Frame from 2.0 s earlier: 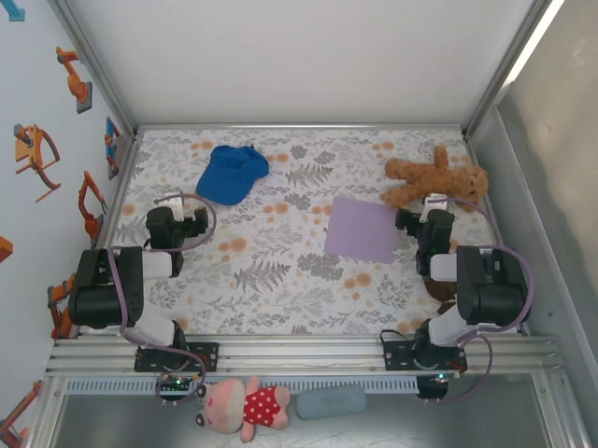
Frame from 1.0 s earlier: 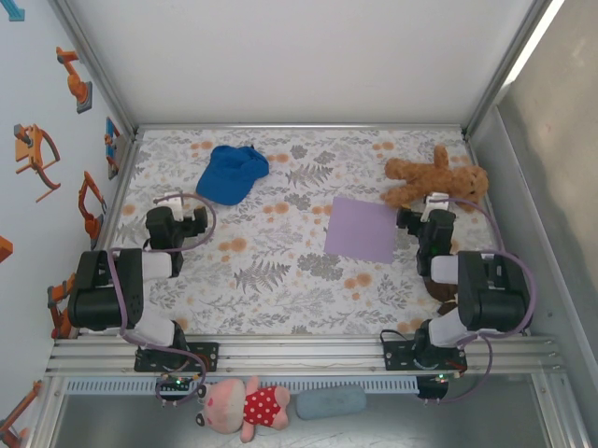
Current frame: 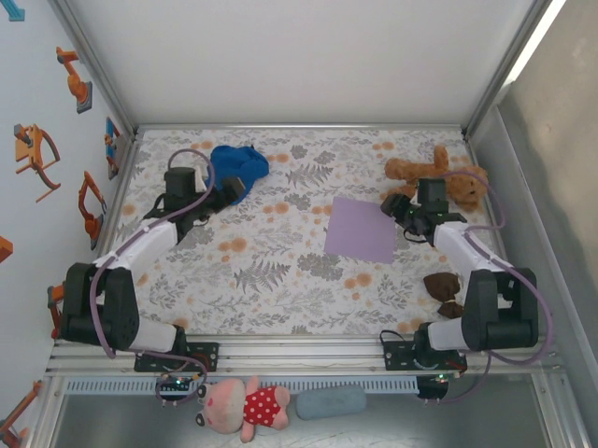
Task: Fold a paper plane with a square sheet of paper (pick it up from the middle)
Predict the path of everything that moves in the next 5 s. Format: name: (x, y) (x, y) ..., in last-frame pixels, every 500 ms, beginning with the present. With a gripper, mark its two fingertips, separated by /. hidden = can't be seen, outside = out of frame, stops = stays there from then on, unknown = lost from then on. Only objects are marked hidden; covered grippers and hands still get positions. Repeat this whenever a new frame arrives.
purple paper sheet: (361, 230) (361, 230) (333, 240) (311, 249) (311, 249) (311, 249) (312, 249) (311, 248) (308, 245) (306, 243) (302, 241)
robot's left gripper: (218, 201)/(240, 188) (270, 216)/(286, 208) (276, 215)/(287, 208) (272, 231)/(279, 227) (283, 241)/(287, 239) (284, 246)/(287, 244) (284, 246)/(288, 244) (285, 246)/(288, 244) (285, 245)/(289, 243) (286, 244)/(295, 237) (285, 241)/(301, 230)
robot's right gripper: (386, 205)/(400, 216) (371, 217)/(383, 225) (354, 228)/(367, 235) (320, 239)/(331, 245) (331, 237)/(337, 240) (332, 244)/(337, 246) (334, 241)/(339, 243) (333, 243)/(337, 245) (325, 239)/(329, 242) (319, 237)/(323, 240) (317, 237)/(321, 240)

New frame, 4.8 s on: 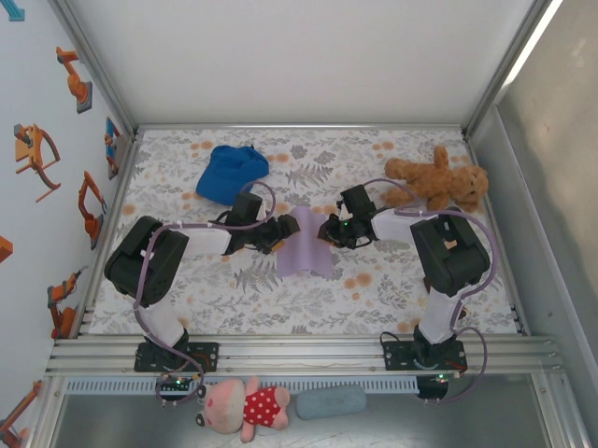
purple paper sheet: (305, 242) (299, 241) (297, 227) (294, 214) (292, 201) (293, 202) (299, 205) (319, 201) (312, 224) (311, 233) (312, 233)
robot's left gripper: (285, 242)/(300, 232) (285, 242)/(301, 231) (288, 242)/(295, 237) (282, 209)/(285, 206) (288, 199)/(290, 196) (287, 200)/(289, 197) (285, 205)/(288, 199) (263, 216)/(274, 201) (263, 228)/(274, 212) (278, 243)/(291, 231) (288, 239)/(301, 230)
robot's right gripper: (319, 237)/(322, 239) (306, 239)/(310, 241) (304, 235)/(307, 237) (316, 201)/(325, 208) (306, 196)/(314, 204) (305, 191)/(308, 196) (310, 200)/(310, 200) (329, 189)/(329, 189) (302, 211)/(302, 211) (304, 219)/(304, 219) (310, 221)/(310, 221)

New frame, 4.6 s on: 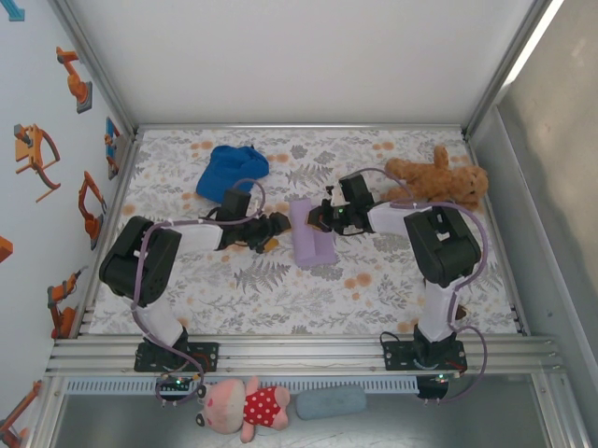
robot's left gripper: (279, 241)/(292, 230) (291, 238)/(305, 230) (296, 236)/(306, 231) (296, 237)/(306, 233) (296, 238)/(310, 234) stops
robot's right gripper: (306, 222)/(306, 222) (311, 221)/(311, 221) (315, 221)/(315, 221) (327, 214)/(331, 217) (337, 216)/(341, 218) (337, 216)/(341, 219) (330, 219)/(334, 221) (324, 225)/(326, 226) (325, 226)/(326, 227) (324, 228)/(325, 229) (323, 231)/(323, 231)

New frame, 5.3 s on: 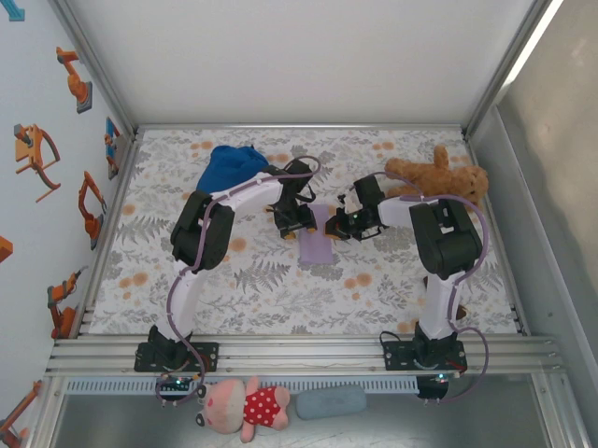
robot's left gripper: (296, 239)/(311, 236) (289, 230)/(305, 226) (312, 219)/(317, 217) (317, 232)/(318, 232) (317, 234)/(318, 234) (296, 234)/(297, 234) (307, 222)/(309, 222) (302, 223)/(304, 222) (289, 211)/(290, 210) (306, 215)/(307, 215) (293, 199)/(294, 199)

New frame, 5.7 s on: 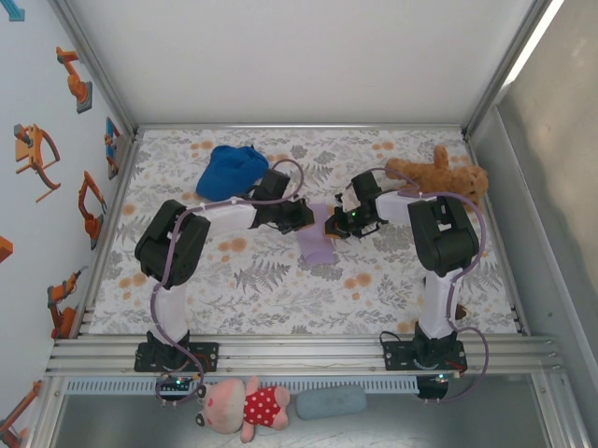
robot's left gripper: (314, 223)/(315, 222) (310, 236)/(311, 236) (297, 241)/(298, 241) (309, 241)/(310, 241) (301, 253)/(302, 253) (304, 244)/(305, 243) (306, 256)/(307, 256) (297, 271)/(297, 271) (286, 233)/(293, 231) (297, 219)/(306, 215) (302, 220)/(311, 214)
robot's right gripper: (325, 235)/(325, 235) (325, 235)/(325, 235) (325, 236)/(325, 236) (325, 236)/(325, 236) (325, 236)/(325, 236) (325, 236)/(325, 236) (325, 236)/(325, 236) (325, 235)/(325, 235) (325, 223)/(326, 223) (340, 215)/(350, 221) (334, 229)/(343, 235)

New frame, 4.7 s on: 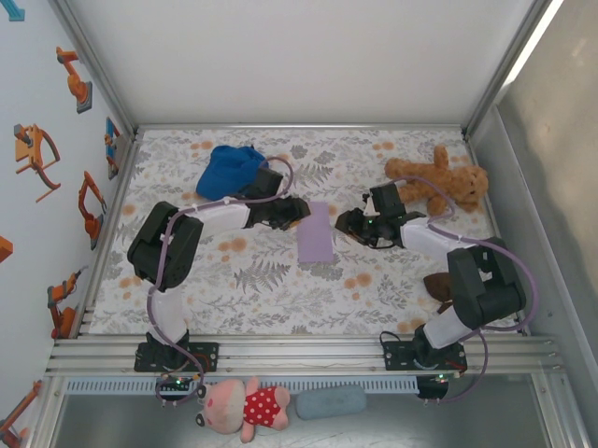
robot's right gripper: (336, 226)/(346, 232) (334, 233)/(343, 239) (333, 239)/(342, 245) (332, 253)/(339, 257) (328, 250)/(333, 254) (327, 244)/(330, 246) (329, 247)/(330, 247) (328, 248)/(328, 248) (327, 252)/(329, 254) (326, 251)/(326, 251) (313, 241)/(314, 241)

